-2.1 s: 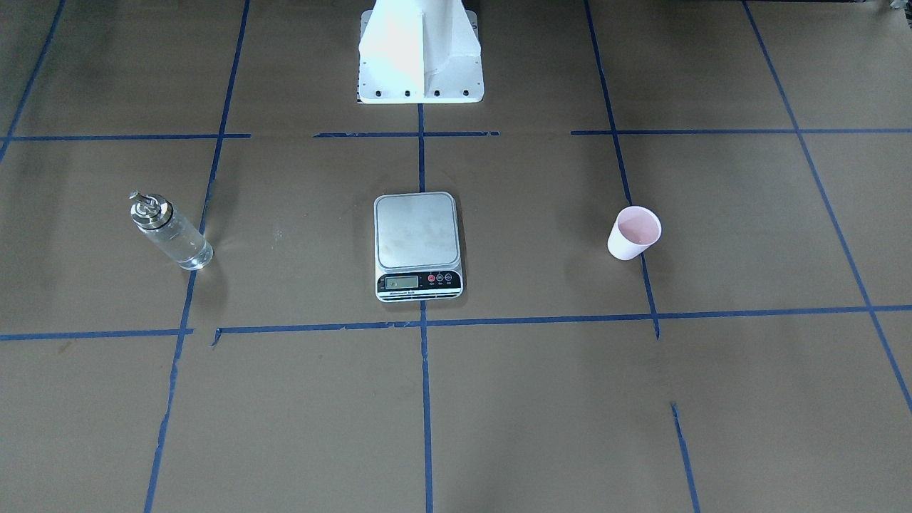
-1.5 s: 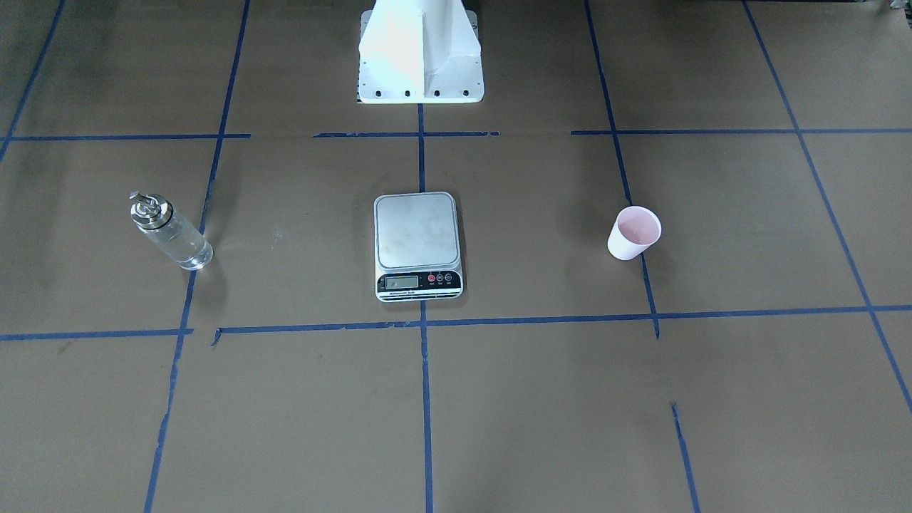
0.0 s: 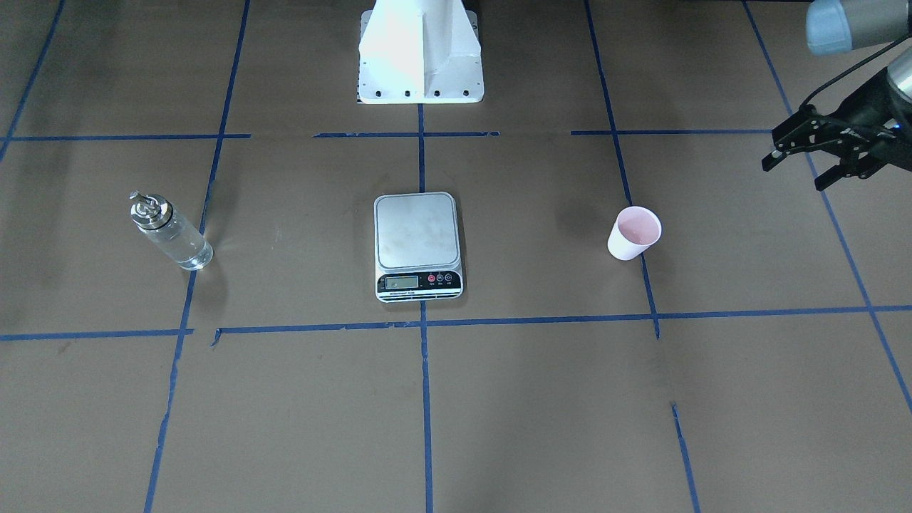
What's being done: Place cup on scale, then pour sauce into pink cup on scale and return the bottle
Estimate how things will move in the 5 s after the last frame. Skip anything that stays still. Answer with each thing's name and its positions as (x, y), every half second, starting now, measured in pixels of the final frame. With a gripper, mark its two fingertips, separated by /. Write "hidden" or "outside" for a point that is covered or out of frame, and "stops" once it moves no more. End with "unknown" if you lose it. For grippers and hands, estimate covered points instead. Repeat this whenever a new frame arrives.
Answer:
pink cup: (634, 232) (634, 232) (634, 232) (634, 232) (634, 232) (634, 232) (634, 232) (634, 232) (634, 232) (602, 224) (538, 208)
robot's left gripper: (816, 186)/(766, 167) (787, 206)/(737, 192) (781, 215)/(731, 202) (773, 221)/(723, 209) (759, 222)/(709, 211) (722, 225)/(673, 216) (707, 233)/(658, 224) (694, 239)/(647, 231) (674, 238)/(639, 231) (647, 233)/(646, 233) (613, 222)/(612, 222)

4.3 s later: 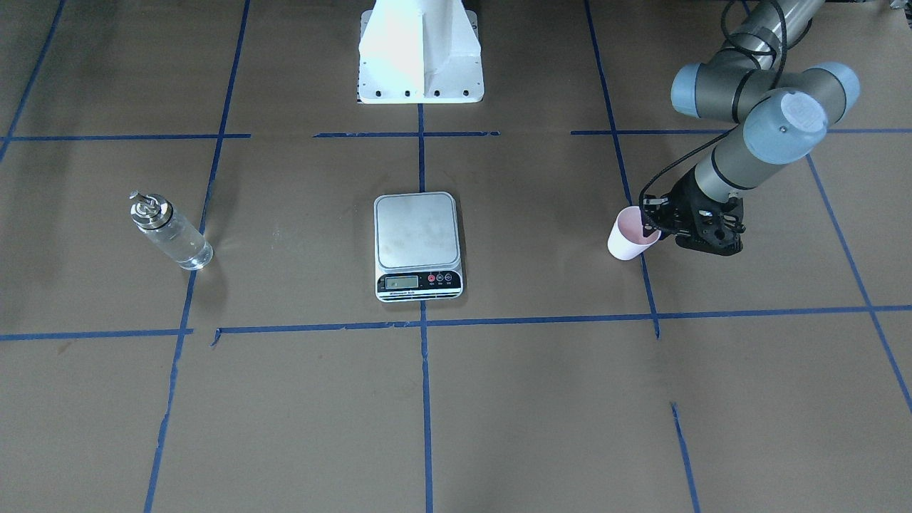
pink cup: (634, 232) (570, 216) (506, 200) (464, 198) (441, 209) (418, 220) stops
robot's left gripper: (660, 236)/(643, 233) (639, 226)/(638, 225) (557, 208)/(555, 208) (454, 195)/(452, 195) (435, 217)/(433, 217) (435, 219)/(433, 219) (441, 203)/(410, 198) (470, 157)/(417, 138) (504, 150)/(451, 130) (540, 144)/(487, 125) (607, 157)/(552, 139)
robot's right gripper: outside outside outside outside outside outside outside (8, 132)/outside (80, 126)/(28, 151) (158, 136)/(105, 152) (196, 162)/(141, 168)

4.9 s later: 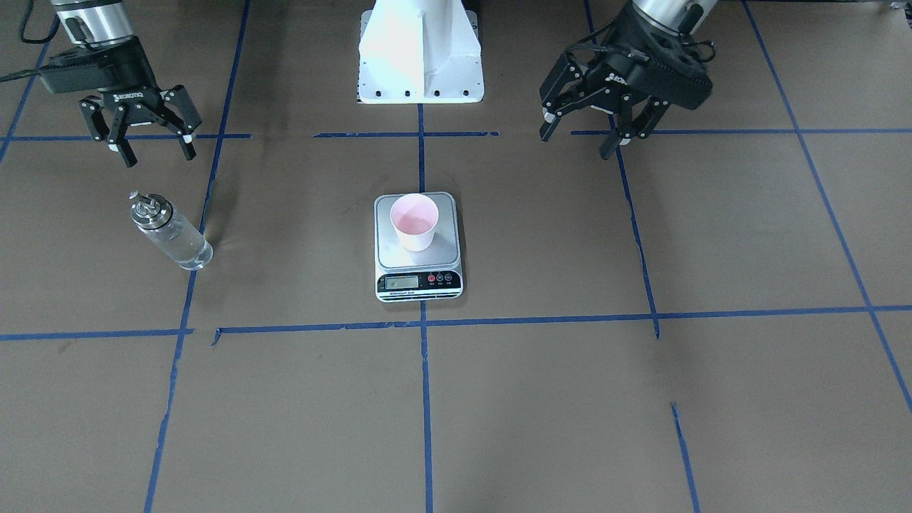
robot's left gripper: (599, 155)/(545, 138) (631, 163)/(576, 146) (645, 167)/(589, 150) (652, 165)/(595, 150) stops
robot's right gripper: (191, 160)/(137, 167) (206, 176)/(150, 180) (203, 185)/(148, 189) (205, 190)/(150, 194) (205, 194)/(149, 198) (209, 198)/(154, 202) (209, 212)/(153, 215) (214, 229)/(158, 230) (205, 238)/(149, 238) (209, 243)/(153, 243) (213, 245)/(157, 246)

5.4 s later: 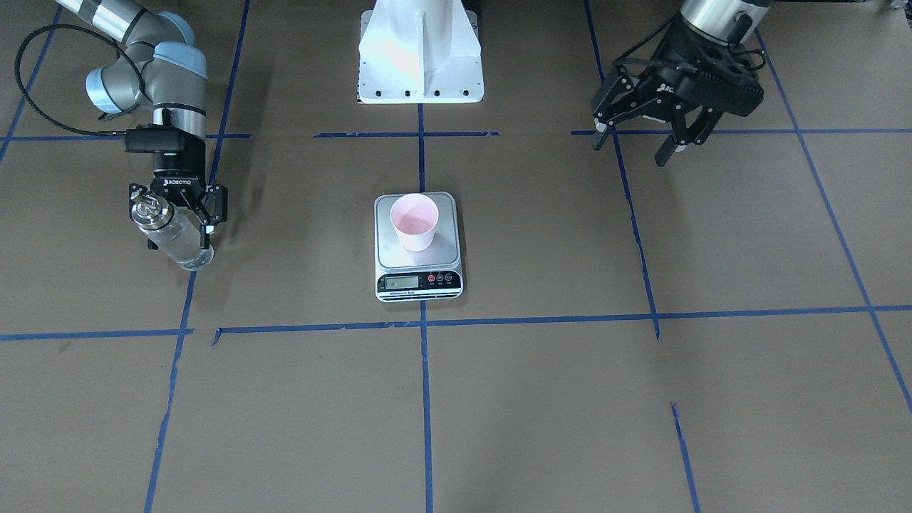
clear bottle with metal spout: (172, 234) (172, 231) (224, 223) (281, 215) (306, 219) (314, 222) (312, 223) (310, 225) (306, 224) (302, 222) (282, 223)
robot's left gripper: (655, 162)/(597, 147) (656, 162)/(598, 146) (659, 159)/(601, 143) (706, 171)/(645, 155) (769, 184)/(703, 167) stops
robot's right gripper: (206, 250)/(158, 250) (198, 252)/(158, 254) (219, 245)/(175, 246) (298, 241)/(256, 240) (314, 240)/(282, 232) (331, 250)/(309, 239) (320, 253)/(310, 237) (302, 250)/(304, 233) (300, 248)/(303, 230) (300, 246)/(293, 227) (312, 245)/(286, 230)

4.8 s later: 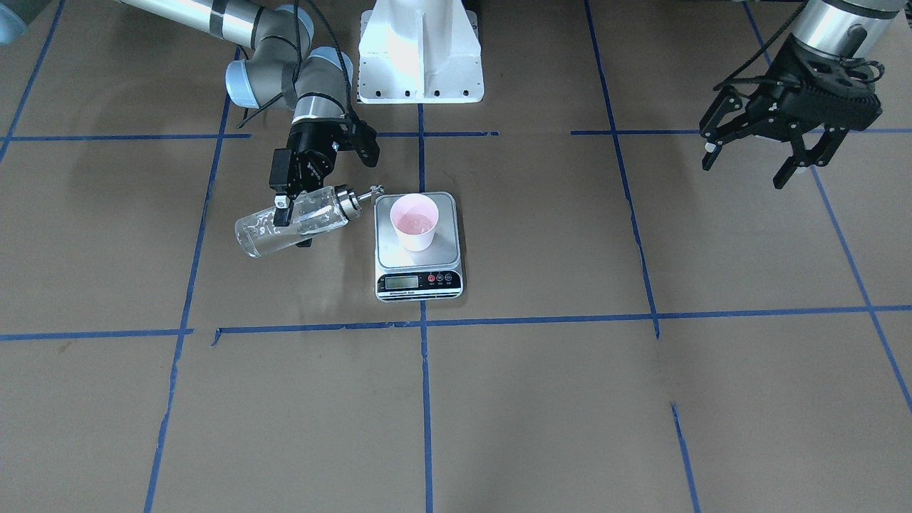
clear bottle with metal spout: (299, 221) (256, 225) (213, 229) (170, 234) (175, 231) (181, 228) (186, 225) (190, 223) stops
robot's right gripper: (303, 245)/(285, 227) (326, 244)/(291, 237) (302, 247)/(261, 247) (200, 252)/(160, 256) (188, 252)/(148, 256) (196, 250)/(156, 253) (217, 241)/(179, 245) (222, 239)/(184, 243) (232, 229)/(179, 235) (230, 217)/(176, 224) (224, 191)/(172, 200)

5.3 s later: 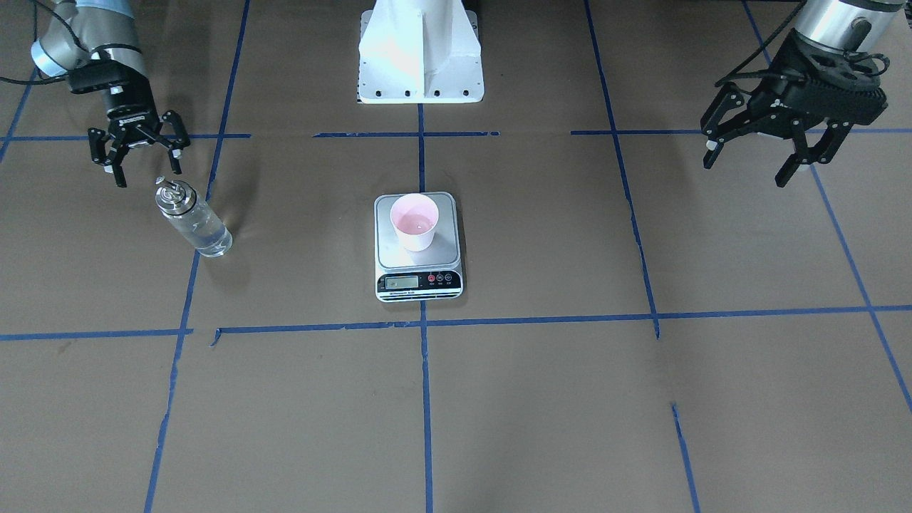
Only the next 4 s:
robot's left gripper: (775, 183)/(709, 166) (780, 186)/(714, 169) (822, 198)/(753, 183) outside/(853, 210) outside/(877, 224) outside outside outside outside
robot's right gripper: (179, 176)/(128, 188) (115, 184)/(61, 197) (56, 244)/outside outside outside outside outside outside outside

